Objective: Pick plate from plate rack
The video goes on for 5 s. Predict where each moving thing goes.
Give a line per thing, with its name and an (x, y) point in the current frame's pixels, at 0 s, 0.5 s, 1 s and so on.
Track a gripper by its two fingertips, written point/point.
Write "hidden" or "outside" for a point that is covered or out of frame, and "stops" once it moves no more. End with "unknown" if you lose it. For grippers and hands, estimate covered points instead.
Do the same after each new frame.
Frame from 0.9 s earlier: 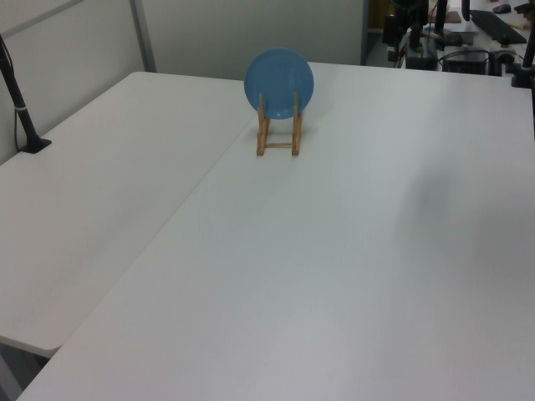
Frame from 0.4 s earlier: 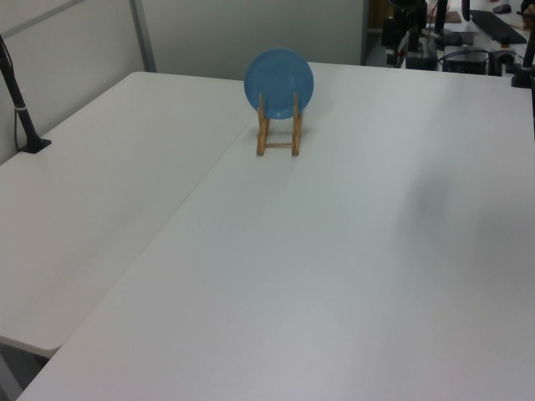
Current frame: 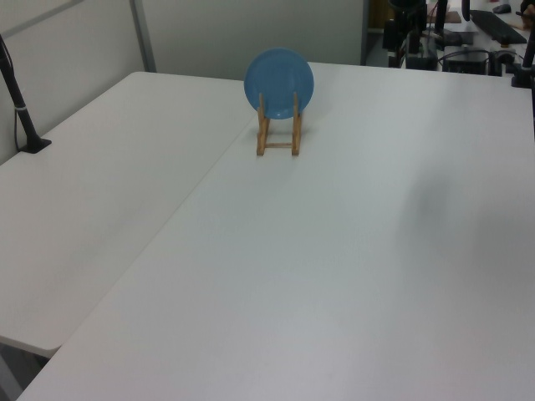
blue plate: (279, 84) (279, 84) (279, 84) (279, 84) (279, 83) (274, 79) (269, 65) (265, 26) (298, 76) (352, 150) (377, 181)
gripper: (413, 54)/(394, 67) (388, 41)/(371, 56) (338, 37)/(321, 53) (310, 33)/(294, 48) (303, 48)/(289, 62) (294, 49)/(289, 55) (292, 44)/(291, 45) outside (319, 66)/(318, 66) (377, 130)/(376, 131) (376, 160)/(376, 161)

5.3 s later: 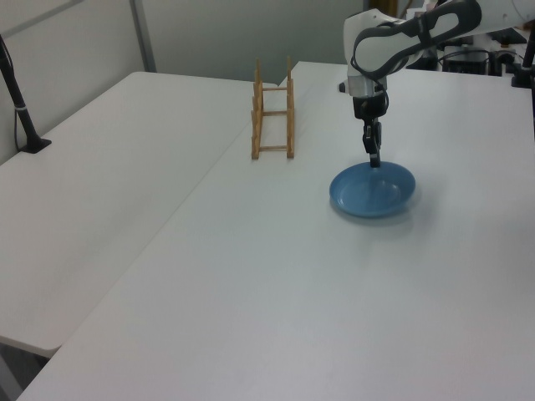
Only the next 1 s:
gripper: (376, 166)/(376, 167) (381, 151)/(377, 162) (406, 88)/(395, 104)

